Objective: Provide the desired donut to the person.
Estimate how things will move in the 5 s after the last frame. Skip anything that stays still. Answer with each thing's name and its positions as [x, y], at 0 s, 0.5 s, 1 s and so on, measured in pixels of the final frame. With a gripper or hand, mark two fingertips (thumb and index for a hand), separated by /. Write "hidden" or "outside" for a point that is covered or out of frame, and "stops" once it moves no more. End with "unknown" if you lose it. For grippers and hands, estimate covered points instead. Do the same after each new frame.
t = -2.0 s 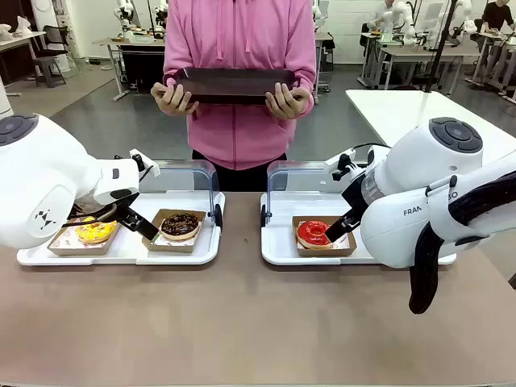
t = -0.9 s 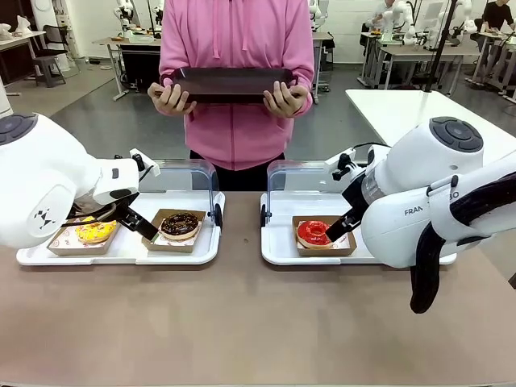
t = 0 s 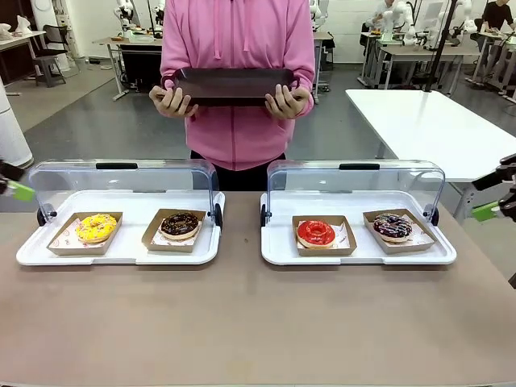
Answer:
dark serving tray: [232, 87] [233, 87] [233, 87] [232, 87] [229, 88] [227, 89] [232, 90] [241, 90] [247, 88] [243, 87] [237, 85]
hand on the left: [165, 92]/[170, 90] [166, 93]/[171, 90] [166, 93]/[171, 90] [165, 93]/[170, 90] [162, 95]/[167, 91] [160, 96]/[166, 94] [163, 98]/[174, 101] [171, 95]/[184, 101] [177, 91]/[189, 96] [173, 88]/[187, 94] [164, 86]/[178, 91]
hand on the right: [293, 94]/[285, 86] [293, 94]/[285, 86] [293, 94]/[285, 86] [292, 94]/[284, 87] [289, 95]/[281, 88] [299, 101]/[293, 96] [356, 129]/[364, 135] [385, 145]/[403, 160] [385, 148]/[404, 161] [382, 148]/[403, 161] [379, 148]/[403, 161]
robot's left gripper: [30, 197]/[23, 178] [4, 193]/outside [4, 186]/outside [4, 182]/outside stops
robot's right gripper: [476, 187]/[475, 214] [478, 172]/[476, 197] [474, 161]/[473, 187] [475, 159]/[473, 185] [492, 160]/[486, 186] [496, 156]/[487, 183] [496, 157]/[488, 184] [496, 157]/[488, 184] [496, 157]/[488, 184] [489, 160]/[482, 188] [446, 210]/[456, 241]

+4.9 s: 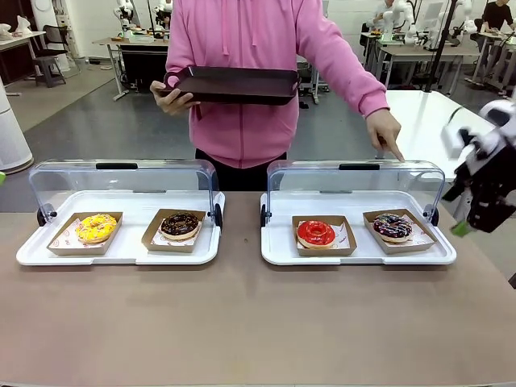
boxed donut with colorful sprinkles: [397, 231] [397, 231] [397, 231] [397, 231] [397, 231] [397, 231] [400, 226] [412, 225] [424, 219] [424, 171] [422, 150]
dark serving tray: [237, 85] [235, 86] [233, 87] [232, 87] [231, 87] [231, 87] [231, 87] [231, 87] [231, 87] [229, 89] [226, 92]
hand on the left: [164, 86]/[178, 91] [162, 87]/[176, 92] [160, 88]/[174, 94] [159, 89]/[174, 94] [158, 90]/[173, 94] [158, 90]/[173, 94] [158, 90]/[173, 94] [158, 89]/[172, 94] [157, 89]/[171, 94] [156, 91]/[169, 95] [158, 89]/[163, 102]
hand on the right: [379, 148]/[403, 161] [379, 148]/[403, 161] [379, 148]/[403, 161] [379, 148]/[403, 161] [378, 148]/[403, 161] [378, 148]/[403, 161] [378, 148]/[403, 161] [378, 148]/[403, 161] [376, 147]/[399, 159] [322, 106]/[327, 124] [286, 85]/[287, 103]
robot's right gripper: [448, 200]/[456, 231] [429, 226]/[443, 257] [417, 228]/[432, 257] [416, 220]/[430, 248] [418, 233]/[425, 247] [422, 240]/[423, 243] [424, 245]/[424, 245] [431, 242]/[432, 242] [469, 234]/[469, 235] [474, 182]/[475, 182] [468, 171]/[468, 172]

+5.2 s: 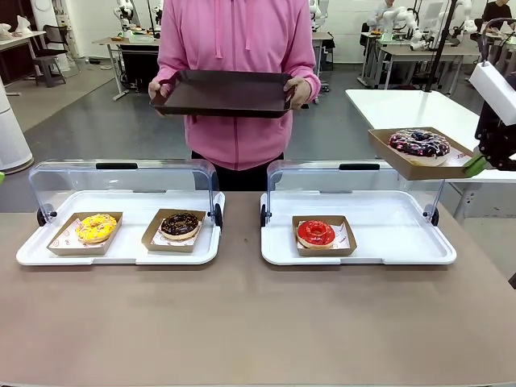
boxed donut with colorful sprinkles: [422, 152] [422, 152] [421, 151] [420, 151] [393, 148] [327, 143] [276, 140] [278, 144] [278, 144] [277, 140] [273, 131]
dark serving tray: [225, 94] [237, 119] [238, 132] [239, 145] [239, 153] [239, 152] [239, 152] [239, 152] [239, 151] [238, 147] [235, 137]
hand on the left: [159, 86]/[160, 105] [170, 104]/[167, 120] [167, 116]/[166, 132] [163, 128]/[164, 144] [161, 135]/[164, 150] [161, 134]/[166, 147] [160, 133]/[167, 144] [160, 133]/[167, 144] [160, 132]/[167, 143] [159, 129]/[168, 138] [162, 123]/[167, 133]
hand on the right: [285, 88]/[289, 103] [306, 106]/[308, 122] [311, 122]/[313, 135] [315, 137]/[317, 148] [318, 145]/[320, 156] [318, 144]/[320, 156] [318, 143]/[319, 156] [318, 143]/[319, 156] [318, 143]/[319, 155] [317, 139]/[318, 151] [308, 129]/[311, 143]
robot's right gripper: [469, 171]/[469, 172] [469, 171]/[469, 172] [468, 171]/[469, 172] [468, 171]/[469, 172] [434, 152]/[435, 152] [305, 125]/[305, 126] [293, 150]/[293, 150] [296, 146]/[297, 157] [294, 141]/[296, 155] [295, 136]/[300, 160] [298, 137]/[303, 162]

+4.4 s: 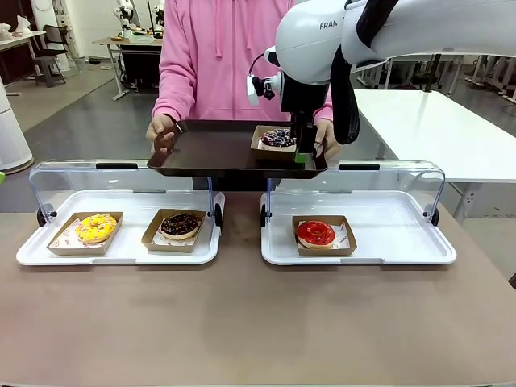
boxed donut with colorful sprinkles: [278, 142] [274, 133] [269, 124] [267, 118] [266, 118] [265, 118] [265, 118] [266, 117] [268, 116] [271, 116] [278, 114]
dark serving tray: [239, 149] [236, 139] [233, 128] [231, 122] [231, 122] [231, 122] [232, 122] [233, 121] [235, 120] [238, 120] [245, 119]
hand on the left: [159, 130]/[168, 139] [161, 124]/[167, 134] [164, 119]/[166, 129] [165, 115]/[166, 127] [164, 115]/[166, 127] [164, 115]/[165, 127] [164, 115]/[166, 127] [166, 114]/[167, 126] [167, 114]/[168, 126] [171, 114]/[171, 126] [177, 120]/[174, 134]
hand on the right: [318, 141]/[319, 153] [310, 131]/[312, 144] [302, 121]/[306, 136] [296, 114]/[301, 131] [295, 114]/[301, 131] [293, 114]/[300, 132] [293, 114]/[300, 132] [296, 116]/[302, 132] [298, 121]/[303, 132] [302, 121]/[307, 130] [308, 114]/[313, 123]
robot's right gripper: [295, 138]/[299, 160] [297, 137]/[302, 161] [297, 136]/[302, 160] [297, 136]/[302, 160] [297, 136]/[302, 160] [362, 97]/[366, 123] [455, 125]/[461, 155] [461, 139]/[463, 167] [469, 126]/[466, 156] stops

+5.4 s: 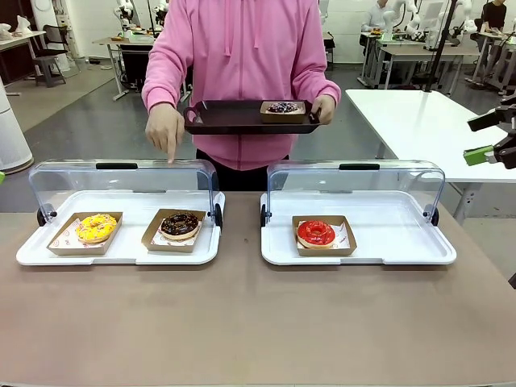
dark serving tray: [254, 117] [252, 116] [250, 116] [248, 116] [245, 117] stops
robot's left gripper: [1, 181]/outside [1, 181]/outside [1, 181]/outside [13, 187]/[5, 165] [99, 242]/[105, 211] [135, 241]/[140, 214] [137, 249]/[146, 223] [141, 259]/[151, 234] [146, 250]/[149, 242] [150, 249]/[151, 246] [153, 246]/[153, 246]

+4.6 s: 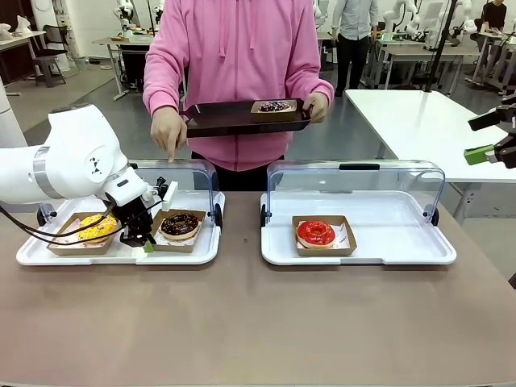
boxed donut with colorful sprinkles: [273, 111] [273, 112] [273, 112] [273, 113] [273, 114] [272, 115] [271, 116] [273, 128] [275, 143] stops
boxed chocolate donut with yellow sprinkles: [175, 231] [171, 230] [168, 229] [144, 193] [130, 169] [129, 165] [129, 161] [129, 160] [129, 160] [140, 145] [168, 125]
dark serving tray: [244, 118] [244, 118] [244, 119] [242, 120] [241, 120] [239, 121] [238, 122] [237, 136] [235, 151] stops
hand on the left: [181, 146]/[172, 162] [181, 146]/[172, 162] [181, 146]/[172, 162] [181, 125]/[176, 138] [178, 113]/[178, 124] [173, 112]/[175, 124] [167, 112]/[172, 124] [157, 122]/[162, 136] [152, 133]/[156, 149] stops
hand on the right: [305, 109]/[310, 119] [305, 109]/[310, 119] [305, 110]/[310, 119] [304, 111]/[310, 121] [304, 112]/[310, 122] [304, 111]/[309, 122] [303, 111]/[307, 123] [309, 127]/[315, 137] [313, 148]/[321, 153] stops
robot's left gripper: [150, 251]/[152, 244] [154, 245]/[154, 245] [142, 245]/[142, 244] [112, 230]/[112, 229] [89, 187]/[89, 187] [89, 185]/[90, 185] [89, 186]/[90, 185] [89, 186]/[90, 185] [89, 186]/[90, 185] [91, 184]/[91, 183] [157, 128]/[157, 127]

